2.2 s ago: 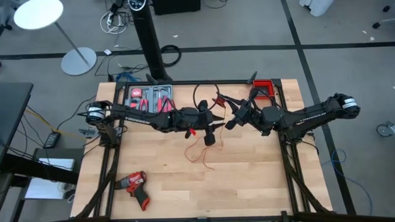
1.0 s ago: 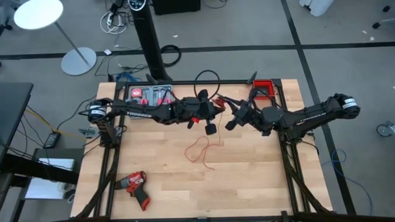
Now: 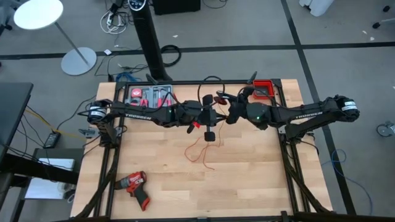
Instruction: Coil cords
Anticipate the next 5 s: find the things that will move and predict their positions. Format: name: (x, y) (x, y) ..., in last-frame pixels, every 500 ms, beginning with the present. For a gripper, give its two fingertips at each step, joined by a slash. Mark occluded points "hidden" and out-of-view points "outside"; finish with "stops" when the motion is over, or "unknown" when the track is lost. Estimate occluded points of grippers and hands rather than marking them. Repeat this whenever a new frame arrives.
red wire spool: (220, 101) (219, 99) (221, 99) (224, 98) (226, 97) (228, 104) (230, 109) (229, 111) (229, 110) (228, 108) (227, 107)
thin red wire: (207, 144) (206, 143) (206, 144) (206, 145) (207, 146) (207, 146) (206, 145) (208, 147) stops
robot's left gripper: (228, 118)/(228, 118) (228, 121)/(228, 121) (228, 126)/(228, 131) (225, 139)/(224, 144) (223, 142)/(223, 147) (226, 134)/(227, 137) (220, 127)/(220, 128) (216, 114)/(216, 116) (221, 122)/(221, 123) (229, 113)/(229, 116) (229, 116)/(230, 123)
robot's right gripper: (226, 95)/(226, 95) (223, 95)/(223, 95) (223, 95)/(223, 95) (224, 91)/(224, 91) (232, 93)/(232, 93) (234, 100)/(234, 100) (236, 104)/(236, 104) (235, 108)/(235, 108) (234, 106)/(234, 106) (233, 102)/(233, 102) (231, 100)/(232, 100)

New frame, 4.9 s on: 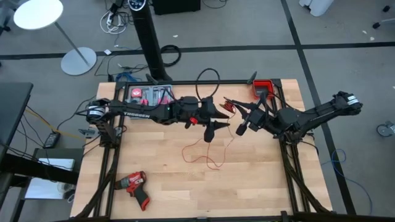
red wire spool: (228, 107) (225, 107) (226, 109) (224, 112) (220, 106) (217, 101) stops
robot's left gripper: (229, 117)/(229, 123) (228, 119)/(229, 121) (221, 112)/(221, 112) (215, 107)/(215, 107) (216, 107)/(216, 107) (220, 110)/(221, 113) (221, 114)/(222, 119) (221, 118)/(222, 121) (222, 119)/(222, 119) (222, 111)/(222, 111) (220, 103)/(220, 103)
robot's right gripper: (232, 101)/(232, 101) (229, 101)/(229, 101) (230, 104)/(230, 104) (229, 106)/(229, 106) (225, 101)/(225, 101) (223, 97)/(223, 97) (223, 96)/(223, 96) (222, 96)/(222, 96) (223, 96)/(223, 96) (221, 99)/(221, 99) (224, 101)/(224, 101)

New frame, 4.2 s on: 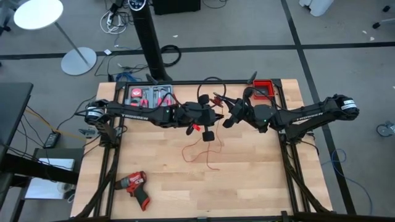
red wire spool: (217, 101) (218, 102) (219, 103) (220, 104) (221, 104) (223, 107) (226, 115) (225, 115) (223, 108) (221, 101) (221, 103)
thin red wire: (206, 145) (206, 144) (205, 143) (205, 142) (204, 142) (203, 141) (203, 141) (205, 140) (206, 139) stops
robot's left gripper: (223, 116)/(223, 116) (221, 107)/(221, 107) (220, 100)/(220, 100) (226, 107)/(226, 107) (222, 101)/(222, 102) (213, 96)/(215, 101) (212, 95)/(213, 99) (216, 102)/(217, 106) (222, 107)/(223, 111) (223, 119)/(224, 124) (215, 126)/(216, 130)
robot's right gripper: (222, 97)/(222, 97) (222, 101)/(222, 101) (224, 101)/(224, 101) (224, 99)/(224, 99) (224, 102)/(224, 101) (225, 104)/(225, 104) (229, 113)/(229, 113) (232, 113)/(232, 113) (227, 107)/(227, 107) (225, 100)/(225, 100) (225, 102)/(225, 102)

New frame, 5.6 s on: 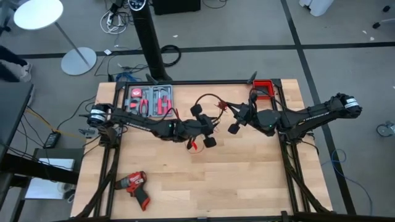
red wire spool: (222, 105) (222, 105) (222, 105) (222, 106) (222, 106) (221, 106) (219, 110) (216, 112) (217, 110) (220, 110) (223, 111)
robot's left gripper: (217, 118)/(219, 122) (220, 118)/(221, 122) (222, 118)/(223, 121) (223, 119)/(223, 119) (224, 120)/(224, 120) (226, 131)/(226, 131) (226, 136)/(226, 136) (227, 134)/(227, 134) (227, 128)/(227, 130) (222, 118)/(222, 123) (220, 120)/(220, 125)
robot's right gripper: (226, 103)/(226, 103) (226, 103)/(226, 103) (226, 103)/(226, 103) (225, 103)/(225, 103) (226, 100)/(226, 100) (229, 98)/(229, 98) (223, 108)/(223, 108) (219, 107)/(219, 107) (221, 109)/(221, 109) (223, 111)/(223, 111) (227, 112)/(227, 112)

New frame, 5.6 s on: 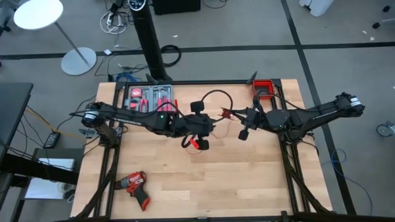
red wire spool: (226, 113) (226, 119) (226, 125) (225, 121) (225, 117) (225, 118) (224, 119) (225, 124) (226, 130) (224, 141) (222, 148)
robot's left gripper: (215, 120)/(215, 125) (220, 125)/(221, 130) (222, 123)/(223, 127) (220, 119)/(220, 120) (220, 117)/(220, 117) (220, 119)/(220, 119) (220, 122)/(220, 122) (220, 122)/(220, 122) (220, 122)/(220, 122) (218, 141)/(218, 141) (216, 149)/(216, 149)
robot's right gripper: (229, 111)/(229, 111) (232, 122)/(232, 122) (229, 122)/(229, 122) (232, 121)/(232, 118) (237, 127)/(238, 124) (235, 130)/(235, 128) (238, 130)/(238, 127) (236, 135)/(236, 133) (235, 135)/(235, 134) (229, 139)/(229, 139) (217, 129)/(217, 129)

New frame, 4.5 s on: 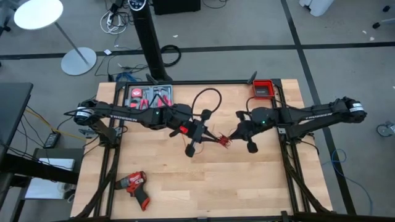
red wire spool: (224, 141) (222, 148) (223, 147) (224, 141) (222, 139) (225, 136) (227, 135) (229, 144) (231, 146) (231, 158) (231, 159)
thin red wire: (208, 138) (206, 138) (204, 139) (204, 138) (204, 138) (205, 138) (206, 138) (207, 141) (207, 142) (209, 146) (209, 146)
robot's left gripper: (218, 141)/(218, 141) (216, 149)/(216, 149) (217, 147)/(217, 147) (219, 142)/(219, 142) (217, 141)/(217, 141) (217, 137)/(217, 137) (223, 137)/(223, 137) (224, 148)/(224, 148) (227, 145)/(227, 145) (225, 159)/(225, 159) (225, 158)/(225, 158)
robot's right gripper: (229, 139)/(229, 139) (217, 129)/(217, 129) (218, 130)/(218, 130) (220, 133)/(220, 133) (223, 132)/(223, 132) (230, 138)/(230, 138) (233, 136)/(233, 135) (230, 139)/(230, 137) (224, 138)/(224, 136) (226, 142)/(226, 141) (228, 145)/(227, 143)

